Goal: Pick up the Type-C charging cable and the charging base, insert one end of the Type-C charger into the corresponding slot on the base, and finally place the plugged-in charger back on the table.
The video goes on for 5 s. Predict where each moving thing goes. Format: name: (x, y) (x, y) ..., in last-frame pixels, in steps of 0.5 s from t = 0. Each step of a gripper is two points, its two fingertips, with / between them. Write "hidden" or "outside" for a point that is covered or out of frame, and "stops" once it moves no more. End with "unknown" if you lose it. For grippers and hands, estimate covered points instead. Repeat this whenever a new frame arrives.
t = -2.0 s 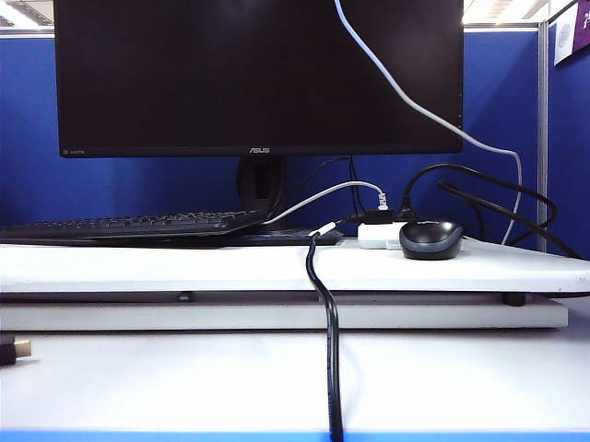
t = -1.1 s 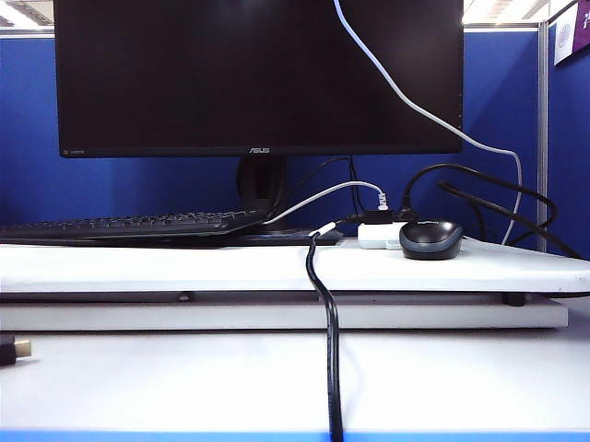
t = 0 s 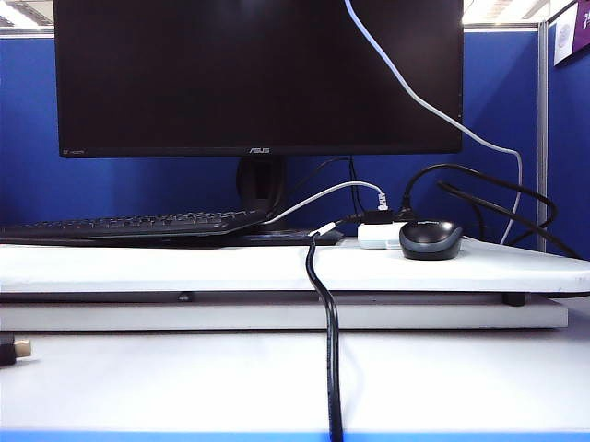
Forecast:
white charging base: hidden hidden hidden hidden hidden hidden (213, 71) (231, 188) (220, 215) (215, 223) (218, 229)
white Type-C cable: (442, 115) (442, 118) (411, 143) (365, 168) (307, 216) (247, 240) (215, 262) stops
robot's left gripper: outside outside outside outside outside outside (224, 91)/(241, 73) (241, 200)/(262, 192) (225, 239)/(247, 235) (227, 237)/(251, 233) (221, 226)/(258, 219)

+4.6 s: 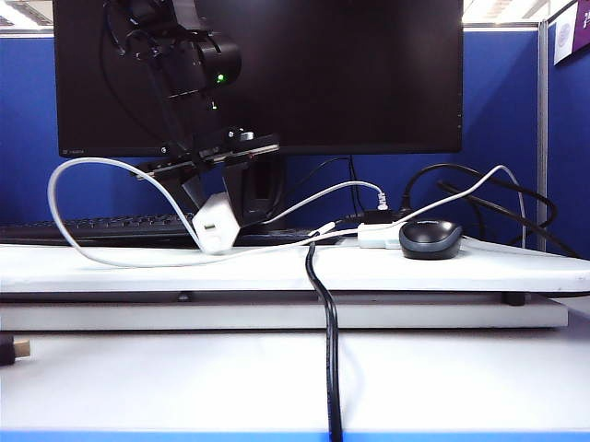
white charging base: (216, 223) (219, 230) (222, 236) stops
robot's left gripper: (225, 237)/(253, 232) (225, 210)/(255, 204) outside outside outside outside outside outside outside outside outside

